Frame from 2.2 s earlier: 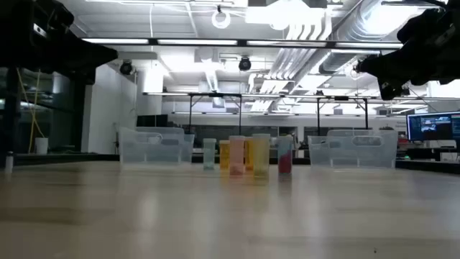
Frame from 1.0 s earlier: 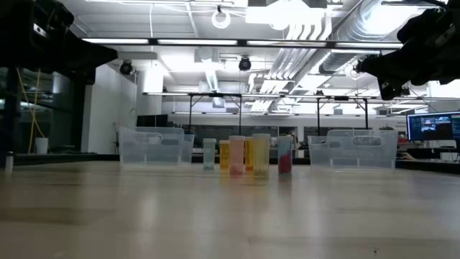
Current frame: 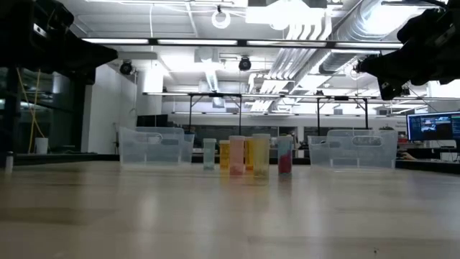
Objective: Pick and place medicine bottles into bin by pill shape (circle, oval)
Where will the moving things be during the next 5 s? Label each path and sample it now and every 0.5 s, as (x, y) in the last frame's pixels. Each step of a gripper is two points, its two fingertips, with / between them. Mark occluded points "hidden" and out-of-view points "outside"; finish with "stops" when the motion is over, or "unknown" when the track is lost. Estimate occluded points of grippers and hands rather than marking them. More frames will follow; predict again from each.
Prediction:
robot's left gripper: (118, 56)/(118, 55) (118, 56)/(118, 55) (118, 56)/(118, 55) (118, 55)/(118, 55) (118, 56)/(118, 55) (117, 26)/(117, 26) outside outside outside outside (141, 1)/(141, 1)
robot's right gripper: (360, 70)/(360, 70) (360, 70)/(360, 70) (360, 70)/(360, 70) (360, 70)/(360, 70) (360, 70)/(360, 70) (360, 70)/(360, 70) (360, 70)/(360, 70) (360, 69)/(360, 69) outside (301, 32)/(301, 32) (284, 60)/(288, 66)

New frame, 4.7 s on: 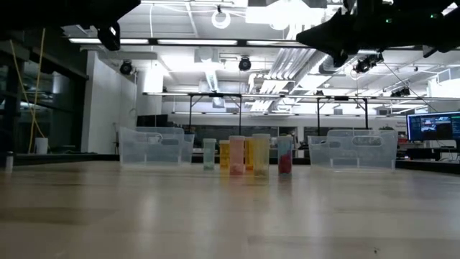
clear bluish pill bottle: hidden hidden hidden hidden hidden hidden hidden (295, 118) (330, 125) (332, 138) (333, 152)
robot's left gripper: (141, 0)/outside (142, 3)/(142, 3) (142, 6)/(142, 5) (142, 6)/(142, 6) (142, 8)/(142, 7) (142, 8)/(142, 7) (142, 7)/(142, 7) (143, 12)/(142, 11) stops
robot's right gripper: (295, 39)/(295, 39) (277, 89)/(287, 94) (274, 130)/(287, 132) (277, 141)/(290, 141) (279, 143)/(292, 144) (280, 144)/(291, 145) (282, 143)/(288, 143) (293, 97)/(299, 97) (327, 117)/(334, 115) (328, 138)/(335, 138) (327, 140)/(334, 140)

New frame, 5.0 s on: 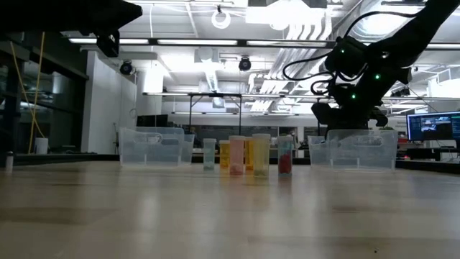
robot's left gripper: (143, 12)/(143, 12) (143, 12)/(143, 12) (143, 17)/(143, 16) (144, 17)/(143, 16) (147, 8)/(147, 7) (189, 66)/(190, 61) (213, 117)/(218, 116) (216, 119)/(221, 119) (211, 131)/(218, 130) (209, 136)/(215, 135) (206, 141)/(213, 141)
robot's right gripper: (327, 140)/(334, 140) (325, 140)/(337, 140) (310, 92)/(319, 95) (297, 26)/(295, 36) stops

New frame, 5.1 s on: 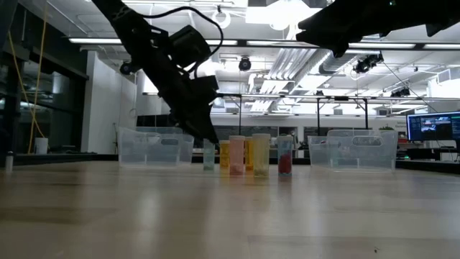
pale green pill bottle: (209, 154) (209, 154) (209, 154) (210, 106) (215, 74) (218, 63) (220, 60) stops
robot's left gripper: (209, 140)/(215, 139) (210, 139)/(215, 139) (211, 139)/(214, 138) (209, 93)/(211, 90) (218, 59)/(219, 54) (220, 51)/(221, 46) stops
robot's right gripper: (297, 28)/(295, 38) (297, 28)/(295, 38) (297, 28)/(295, 38) (292, 35)/(291, 45) (250, 64)/(252, 69) (224, 67)/(229, 76) (213, 57)/(218, 68) (211, 47)/(215, 60) (212, 50)/(215, 58) stops

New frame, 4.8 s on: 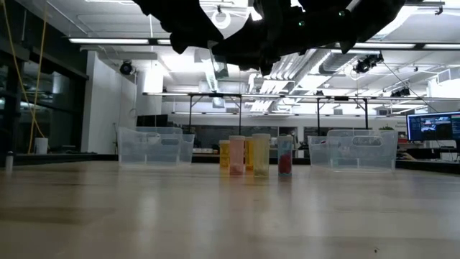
pale green pill bottle: (218, 58) (218, 58) (218, 57) (218, 57) (218, 57) (216, 49) (215, 42) (214, 38) (214, 36) (214, 36) (214, 42)
robot's left gripper: (220, 49)/(221, 44) (222, 48)/(223, 41) (221, 42)/(222, 34) (190, 13)/(190, 2) (183, 57)/(183, 50) (204, 57)/(203, 50) (224, 54)/(224, 46) stops
robot's right gripper: (212, 52)/(214, 57) (212, 51)/(214, 56) (212, 51)/(214, 56) (212, 51)/(214, 56) (212, 51)/(214, 56) (210, 38)/(211, 44) (210, 36)/(211, 43) (209, 28)/(209, 35) (209, 28)/(209, 35) (209, 28)/(209, 35) (210, 34)/(213, 46)

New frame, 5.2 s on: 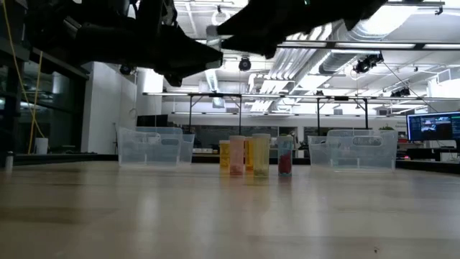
pale green pill bottle: (213, 47) (219, 65) (221, 68) (221, 68) (221, 68) (230, 64) (277, 78) (344, 97) (341, 135) (343, 147) (344, 150)
robot's left gripper: (223, 63)/(224, 59) (226, 85)/(227, 82) (227, 84)/(228, 81) (227, 83)/(228, 81) (227, 84)/(228, 81) (226, 80)/(228, 77) (203, 70)/(205, 64) (182, 44)/(182, 35) stops
robot's right gripper: (217, 34)/(221, 46) (226, 48)/(229, 58) (218, 49)/(222, 60) (216, 50)/(220, 61) (217, 54)/(219, 59) (222, 52)/(223, 57) (280, 68)/(279, 70) (337, 87)/(340, 87) (336, 123)/(341, 123) (330, 139)/(336, 140) (330, 142)/(336, 142)

